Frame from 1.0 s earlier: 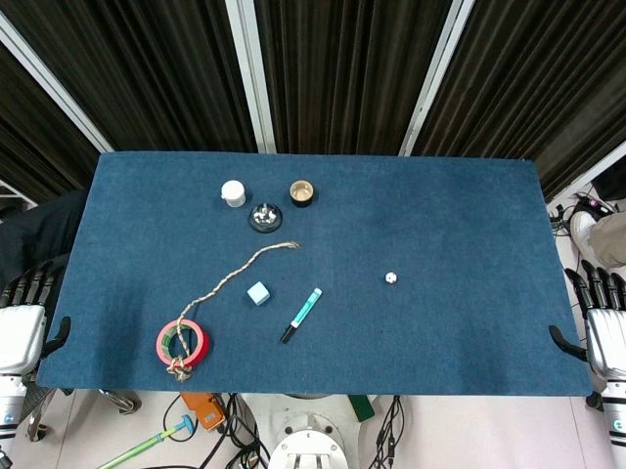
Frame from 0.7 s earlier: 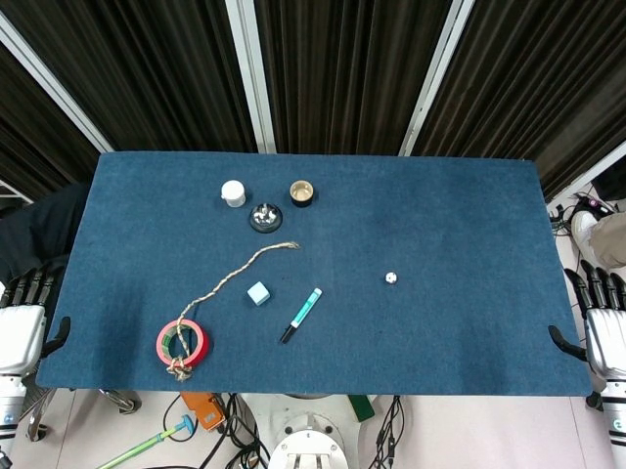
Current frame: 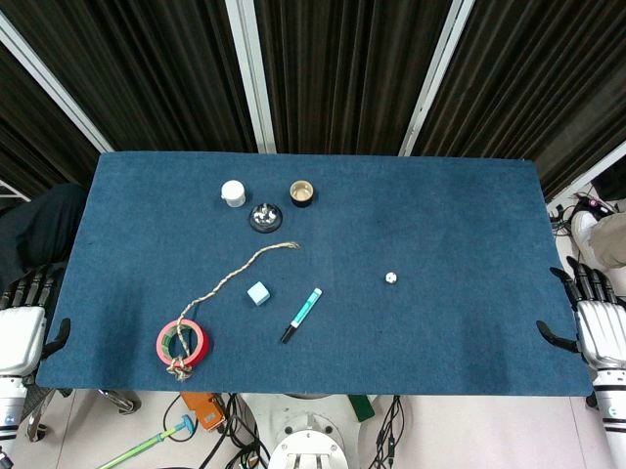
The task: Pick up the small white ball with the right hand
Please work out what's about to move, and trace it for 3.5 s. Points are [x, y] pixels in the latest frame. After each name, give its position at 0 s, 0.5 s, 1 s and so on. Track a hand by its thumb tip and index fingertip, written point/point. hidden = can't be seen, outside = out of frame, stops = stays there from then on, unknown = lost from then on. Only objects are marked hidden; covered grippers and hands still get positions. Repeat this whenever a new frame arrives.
small white ball: [391, 278] [391, 278] [391, 278] [391, 278] [391, 278] [389, 276] [384, 270] [356, 241]
right robot hand: [538, 321]/[551, 269] [459, 293]/[457, 264] [416, 292]/[411, 269] [399, 286]/[396, 265] [392, 284]/[389, 268] [386, 282]/[385, 270] [381, 275]/[380, 264] [352, 247]/[351, 235]

